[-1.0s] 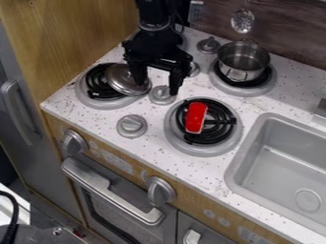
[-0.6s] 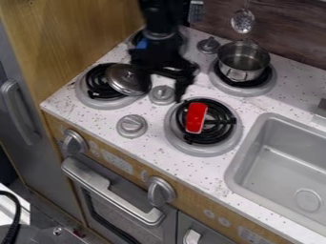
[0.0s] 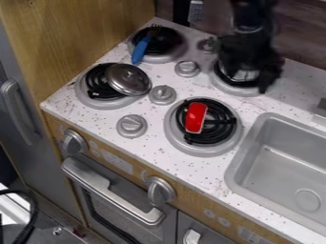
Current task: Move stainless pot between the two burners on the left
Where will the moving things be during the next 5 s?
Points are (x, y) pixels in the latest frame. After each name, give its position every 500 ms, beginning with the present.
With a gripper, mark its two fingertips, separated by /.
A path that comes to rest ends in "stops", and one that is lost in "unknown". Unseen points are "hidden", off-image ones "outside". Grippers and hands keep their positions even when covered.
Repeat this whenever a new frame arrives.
stainless steel pot: (243, 61) (243, 61) (243, 61) (243, 61) (243, 62) (238, 63) (220, 58) (170, 52) (159, 55) (161, 61) (162, 62)
black robot gripper: (231, 77)/(262, 93) (253, 75)/(282, 91) (260, 67)/(287, 83) (264, 63)/(287, 77) (260, 72)/(271, 80) (254, 78)/(259, 82) (240, 74)/(244, 77) (189, 64)/(193, 67) (178, 67)/(182, 70) (177, 72)/(185, 77) (175, 71)/(194, 82)

